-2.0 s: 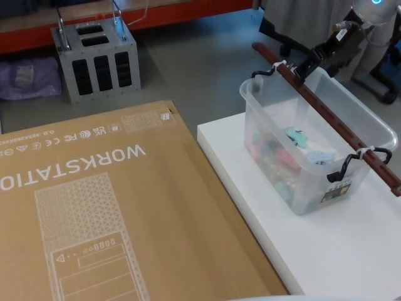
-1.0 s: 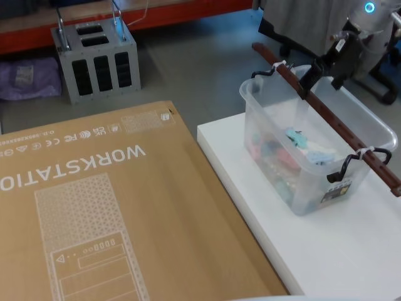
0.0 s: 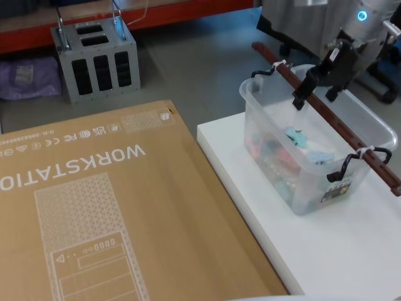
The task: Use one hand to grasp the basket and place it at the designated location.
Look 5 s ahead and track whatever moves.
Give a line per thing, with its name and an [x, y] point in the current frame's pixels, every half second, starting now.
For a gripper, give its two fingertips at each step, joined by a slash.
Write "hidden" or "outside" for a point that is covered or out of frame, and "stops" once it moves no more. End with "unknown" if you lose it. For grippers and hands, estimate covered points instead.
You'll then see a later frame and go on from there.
clear plastic basket with wooden handle: [314, 138] [314, 138] [314, 138] [314, 136] [313, 137] [312, 139] [312, 139] [312, 139] [312, 139] [311, 134] [309, 128]
black two-finger gripper: [298, 107]/[330, 98] [293, 117]/[325, 107] [288, 125]/[318, 117] [288, 126]/[319, 116] [288, 129]/[319, 117] [288, 132]/[319, 118] [292, 131]/[317, 119] [297, 128]/[313, 121] [303, 125]/[310, 122] [303, 118]/[310, 116] [304, 112]/[310, 109]

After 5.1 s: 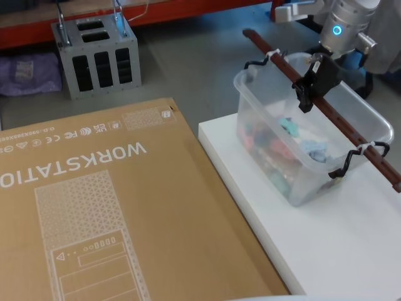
clear plastic basket with wooden handle: [309, 127] [307, 119] [306, 111] [301, 102] [287, 96] [269, 100] [258, 106] [250, 110] [236, 113] [220, 116] [203, 133]
black two-finger gripper: [304, 110]/[310, 108] [302, 103]/[308, 100] [301, 95]/[307, 92] [295, 85]/[301, 83] [281, 79]/[287, 76] [264, 84]/[269, 81] [252, 92]/[257, 89] [244, 95]/[248, 92] [232, 96]/[236, 93] [218, 98]/[220, 94] [197, 116]/[198, 111]

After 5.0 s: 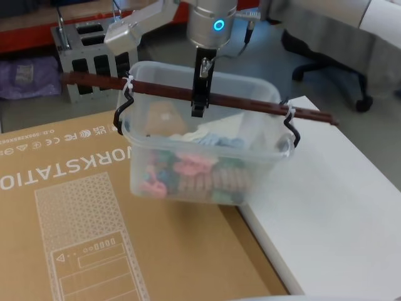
clear plastic basket with wooden handle: [203, 133] [198, 143] [193, 151] [187, 160] [171, 172] [164, 175] [162, 180] [159, 185] [154, 205] stops
black two-finger gripper: [197, 116]/[198, 111] [191, 127]/[192, 122] [187, 136]/[188, 130] [180, 144]/[181, 139] [160, 155]/[161, 149] [153, 158]/[153, 152] [151, 163]/[152, 157] [149, 168]/[150, 162] [145, 190]/[145, 184] [144, 194]/[144, 187] [145, 197]/[145, 191]

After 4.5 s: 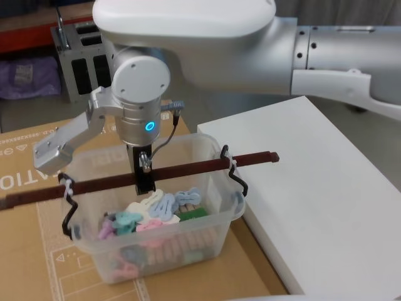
black two-finger gripper: [144, 194]/[144, 187] [145, 197]/[145, 191] [147, 202]/[146, 188] [151, 208]/[146, 177] [155, 208]/[148, 168] [160, 188]/[155, 152] [163, 177]/[158, 138] [166, 164]/[160, 124] [171, 152]/[165, 112] [174, 147]/[168, 107] [173, 147]/[168, 106]

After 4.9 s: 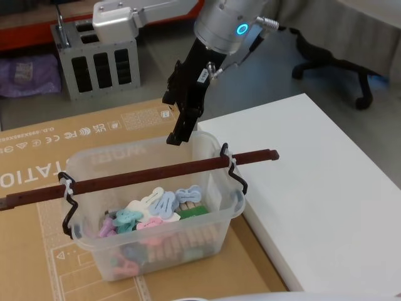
black two-finger gripper: [174, 144]/[169, 103] [171, 157]/[165, 115] [169, 170]/[161, 127] [169, 180]/[160, 138] [170, 190]/[159, 148] [170, 199]/[159, 157] [170, 201]/[158, 160] [167, 203]/[156, 162] [164, 203]/[153, 162] [160, 203]/[150, 163] [166, 204]/[158, 167]

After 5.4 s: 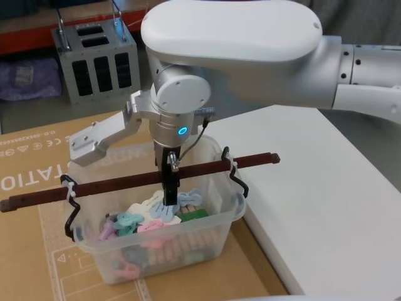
clear plastic basket with wooden handle: [156, 206] [157, 207] [157, 206] [155, 206] [150, 195] [147, 179] [150, 156] [163, 129] [202, 105] [226, 98] [263, 98]
black two-finger gripper: [170, 204]/[164, 172] [170, 198]/[169, 184] [171, 191]/[170, 186] [168, 190]/[168, 184] [163, 180]/[164, 175] [160, 165]/[162, 159] [164, 145]/[166, 140] [177, 119]/[180, 114] [216, 89]/[220, 85] [236, 85]/[240, 82] [269, 87]/[274, 84]

